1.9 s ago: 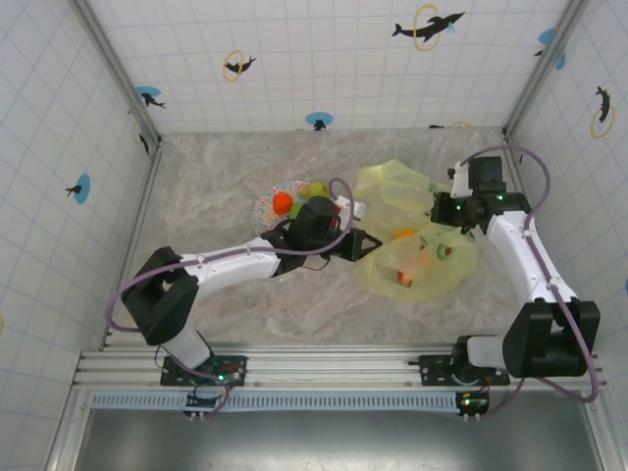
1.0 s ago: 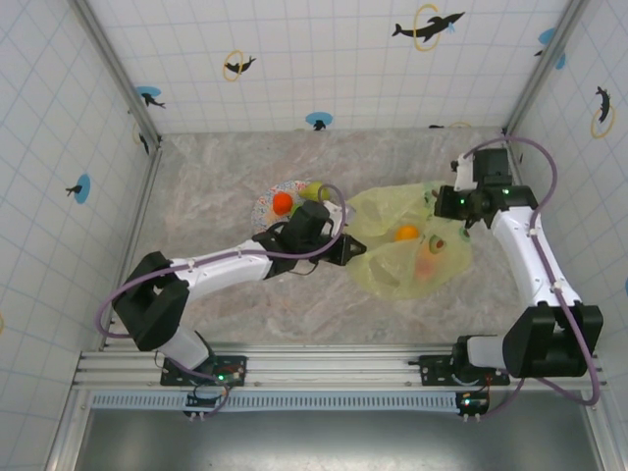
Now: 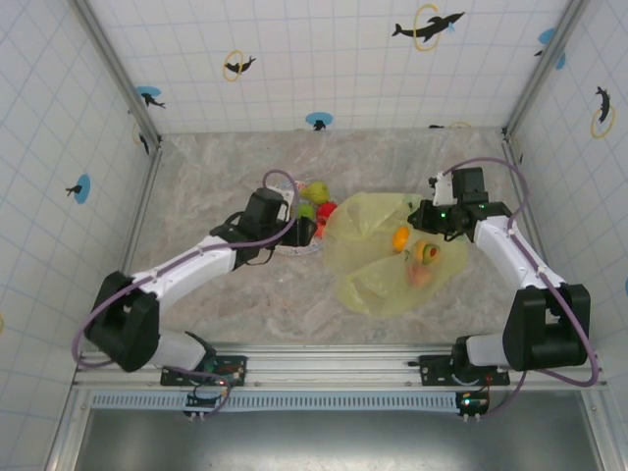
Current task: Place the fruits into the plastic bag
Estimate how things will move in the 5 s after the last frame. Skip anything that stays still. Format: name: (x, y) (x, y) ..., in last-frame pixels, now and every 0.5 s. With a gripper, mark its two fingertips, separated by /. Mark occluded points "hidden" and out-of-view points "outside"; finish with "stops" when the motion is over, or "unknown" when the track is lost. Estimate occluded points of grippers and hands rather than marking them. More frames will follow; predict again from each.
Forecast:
small pink peach: (319, 231) (319, 231) (319, 231) hidden hidden (320, 241) (366, 246) (391, 243) stops
robot's left gripper: (293, 225)/(315, 227) (302, 239)/(318, 240) (311, 234)/(324, 234) (316, 231)/(329, 231) (318, 231)/(328, 231) (305, 241)/(316, 242) (366, 249)/(376, 253) (384, 241)/(397, 245) (379, 238)/(398, 245) (359, 246)/(376, 256) (315, 221)/(335, 228)

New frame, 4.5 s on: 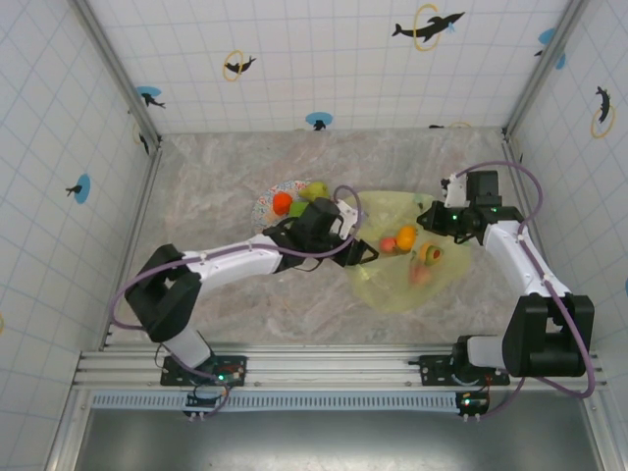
bumpy green fruit: (301, 212) hidden hidden hidden hidden hidden (314, 227) (346, 256) (372, 251) (383, 236) (388, 231)
robot's left gripper: (359, 246)/(377, 256) (316, 221)/(336, 229) (283, 211)/(315, 214) (287, 208)/(316, 211) (290, 210)/(316, 213) (293, 210)/(313, 212) (293, 221)/(314, 222) (343, 250)/(360, 257) (369, 245)/(385, 253) (377, 223)/(395, 228) (378, 224)/(398, 228)
robot's right gripper: (418, 220)/(418, 220) (418, 220)/(418, 220) (418, 222)/(418, 222) (418, 222)/(418, 222) (418, 224)/(418, 224) (418, 224)/(418, 224) (418, 224)/(418, 224) (416, 222)/(416, 222) (404, 220)/(404, 220) stops

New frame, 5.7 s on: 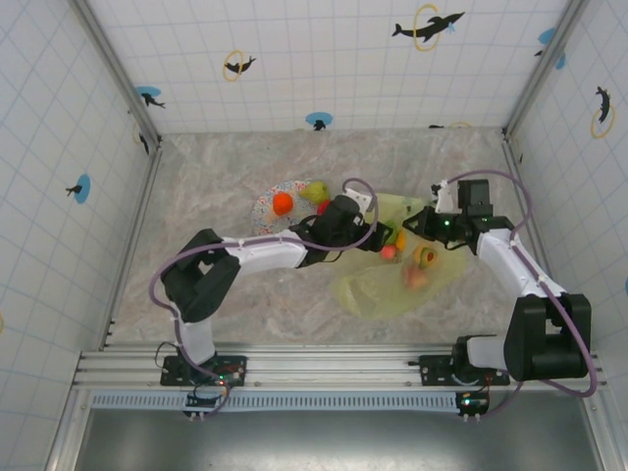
yellow-green plastic bag: (396, 255) (395, 253) (394, 253) (396, 253) (404, 246) (407, 244) (399, 252) (392, 252) stops
small pink peach: (388, 251) (388, 251) (388, 251) (388, 251) (402, 252) (414, 256) (410, 259) stops
bumpy green fruit: (387, 233) (385, 233) (385, 233) (385, 233) (392, 234) (397, 240) (390, 246) (385, 245) stops
robot's left gripper: (366, 223)/(391, 232) (334, 240)/(357, 250) (315, 255)/(335, 256) (334, 258)/(338, 258) (375, 248)/(375, 248) (375, 242)/(375, 242) (348, 249)/(360, 253) (293, 216)/(317, 217) (269, 198)/(299, 197) (270, 199)/(299, 198) (275, 204)/(294, 203)
robot's right gripper: (403, 224)/(403, 224) (406, 223)/(406, 223) (406, 224)/(406, 224) (407, 225)/(407, 225) (432, 201)/(432, 201) (446, 197)/(446, 197) (423, 217)/(423, 217) (411, 210)/(411, 210) (409, 211)/(409, 211) stops

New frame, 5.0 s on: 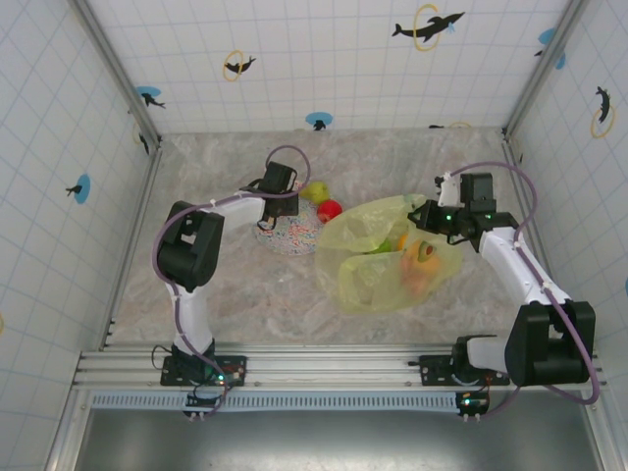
orange tangerine: hidden hidden (302, 231) (335, 271) (355, 252) (372, 226) (385, 217) (395, 217) stops
robot's left gripper: (275, 203)/(294, 203) (277, 203)/(293, 202) (298, 235)/(314, 238) (330, 273)/(343, 281) (353, 255)/(366, 262) (364, 225)/(380, 232) (380, 214)/(397, 219) (385, 218)/(407, 225) (373, 221)/(394, 231) (338, 213)/(358, 228) (294, 192)/(322, 194)

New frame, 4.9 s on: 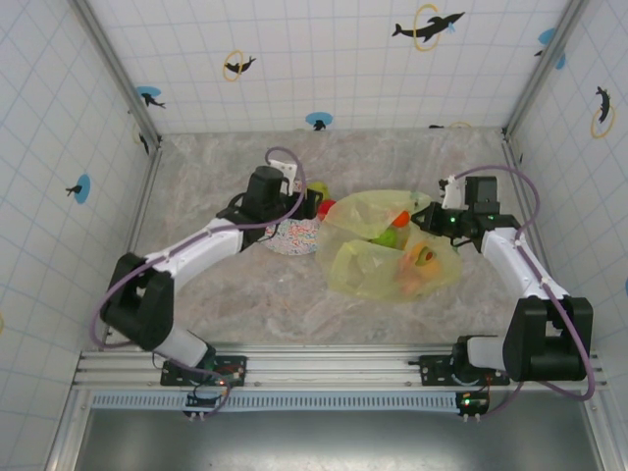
red apple: (329, 211) (329, 211) (329, 211) (329, 211) (324, 214) (316, 218) (350, 243) (374, 248) (388, 245) hidden (367, 276)
robot's left gripper: (294, 192)/(322, 197) (303, 205)/(329, 203) (315, 211)/(338, 203) (323, 213)/(340, 206) (318, 214)/(334, 208) (299, 209)/(315, 205) (340, 245)/(356, 247) (373, 247)/(388, 251) (388, 239)/(403, 243) (394, 240)/(413, 243) (388, 235)/(408, 242)
robot's right gripper: (411, 218)/(411, 218) (411, 220)/(411, 220) (411, 223)/(411, 223) (411, 225)/(411, 225) (411, 225)/(411, 225) (411, 224)/(411, 224) (409, 221)/(409, 221) (400, 215)/(400, 215) (399, 210)/(399, 210) (402, 206)/(402, 206) (405, 208)/(405, 208)

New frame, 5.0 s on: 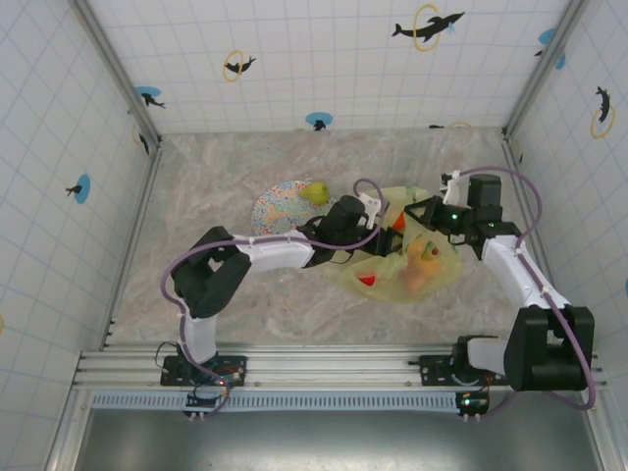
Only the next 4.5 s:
yellow-green pear: (315, 192) (315, 192) hidden (315, 192) (315, 192) hidden hidden hidden hidden (323, 231)
robot's left gripper: (387, 235)/(407, 242) (364, 230)/(384, 241) (330, 211)/(352, 221) (286, 188)/(315, 202) (293, 194)/(317, 212) (304, 186)/(326, 204) (309, 183)/(327, 197) (305, 187)/(321, 199) (294, 190)/(314, 198) (335, 248)/(351, 258)

